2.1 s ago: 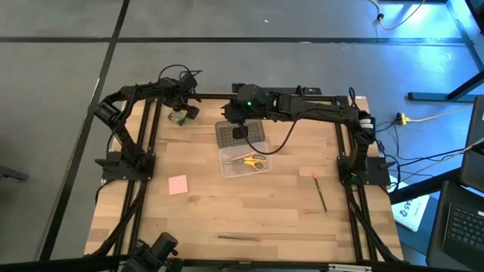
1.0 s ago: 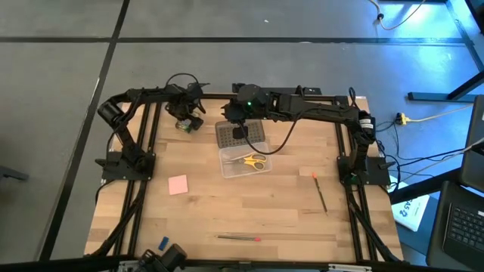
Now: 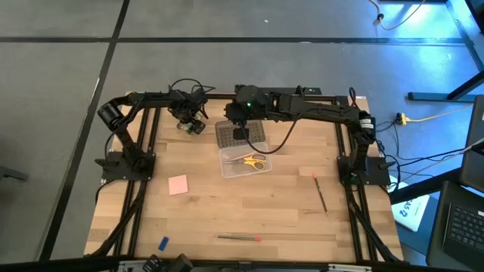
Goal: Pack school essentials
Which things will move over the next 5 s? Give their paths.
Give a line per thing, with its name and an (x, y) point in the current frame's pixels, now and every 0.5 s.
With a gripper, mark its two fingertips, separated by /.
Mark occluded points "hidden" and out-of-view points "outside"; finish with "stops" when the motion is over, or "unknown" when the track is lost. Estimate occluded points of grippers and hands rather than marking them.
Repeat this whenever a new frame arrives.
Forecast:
yellow and green crayon box: (187, 123) (191, 123) (204, 132) (221, 152) (231, 158) stops
robot's left gripper: (184, 123)/(193, 130) (187, 121)/(195, 129) (199, 137)/(205, 147) (219, 152)/(224, 164) (231, 154)/(234, 167) (231, 154)/(233, 167) (229, 154)/(231, 167) (228, 154)/(230, 168) (228, 153)/(230, 169) (220, 153)/(221, 171) (186, 167)/(190, 184)
robot's right gripper: (225, 115)/(225, 110) (243, 115)/(243, 110) (265, 134)/(264, 129) (269, 154)/(268, 149) (269, 154)/(268, 150) (269, 154)/(268, 150) (267, 154)/(266, 149) (263, 153)/(262, 148) stops

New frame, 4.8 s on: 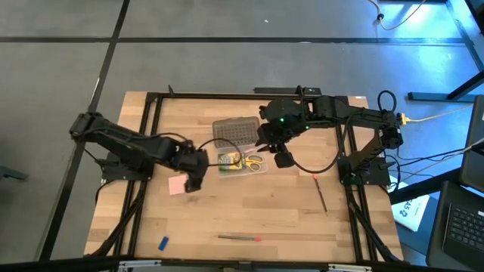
robot's left gripper: (197, 161)/(201, 178) (176, 178)/(180, 195) (174, 179)/(175, 197) (174, 179)/(176, 195) (175, 177)/(177, 193) (175, 174)/(177, 190) stops
robot's right gripper: (258, 151)/(256, 146) (264, 166)/(261, 162) (263, 170)/(260, 165) (262, 169)/(259, 164) (261, 169)/(259, 164) (261, 169)/(259, 164) (261, 169)/(259, 164) (260, 164)/(258, 159) stops

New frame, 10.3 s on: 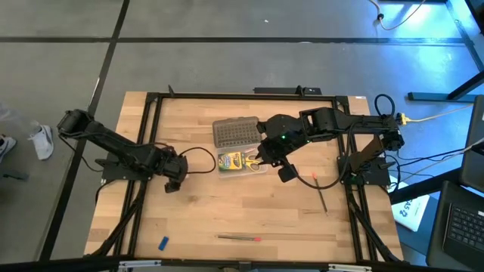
pink sticky note pad: (180, 172) (180, 172) (180, 172) (180, 172) (180, 172) (180, 172) (180, 171) (185, 170) (196, 168) (209, 163) (229, 158)
robot's left gripper: (177, 163)/(179, 181) (176, 162)/(179, 179) (177, 163)/(180, 180) (177, 162)/(180, 179) (176, 162)/(179, 180) (176, 163)/(180, 180) (177, 164)/(180, 179) (178, 165)/(182, 178) (188, 165)/(192, 178) (204, 159)/(208, 173) (232, 148)/(235, 164)
robot's right gripper: (259, 164)/(257, 159) (259, 164)/(257, 159) (259, 164)/(257, 159) (259, 164)/(257, 159) (259, 164)/(257, 159) (259, 164)/(257, 159) (259, 164)/(257, 159) (259, 164)/(257, 159) (259, 164)/(257, 159) (258, 149)/(257, 144) (263, 141)/(263, 135)

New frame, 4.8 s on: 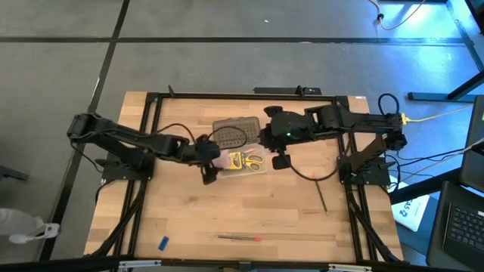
pink sticky note pad: (221, 159) (242, 155) (247, 157) stops
robot's left gripper: (220, 154)/(224, 169) (244, 148)/(247, 163) (247, 152)/(250, 166) (247, 149)/(250, 163) (246, 149)/(250, 165) (246, 147)/(250, 165) (236, 158)/(239, 177) (216, 186)/(216, 207) (212, 192)/(212, 213) (210, 195)/(209, 217) (210, 195)/(210, 217)
robot's right gripper: (259, 143)/(259, 138) (264, 140)/(264, 135) (265, 140)/(265, 135) (264, 140)/(264, 135) (264, 140)/(264, 135) (264, 140)/(264, 135) (263, 140)/(263, 134) (263, 140)/(262, 134) (270, 172)/(268, 167) (274, 209)/(272, 204) (269, 219)/(268, 212)

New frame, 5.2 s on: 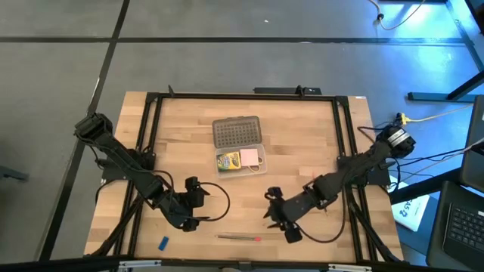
pencil with red eraser cap: (238, 238) (238, 238) (238, 238) (238, 238) (237, 236) (237, 236) (235, 224) (238, 199) (241, 174) stops
robot's right gripper: (268, 228)/(265, 218) (260, 239)/(257, 229) (259, 243)/(256, 234) (257, 240)/(254, 231) (256, 235)/(255, 231) (256, 234)/(255, 232) (253, 222)/(253, 220) (262, 187)/(262, 186) (261, 172)/(261, 171) stops

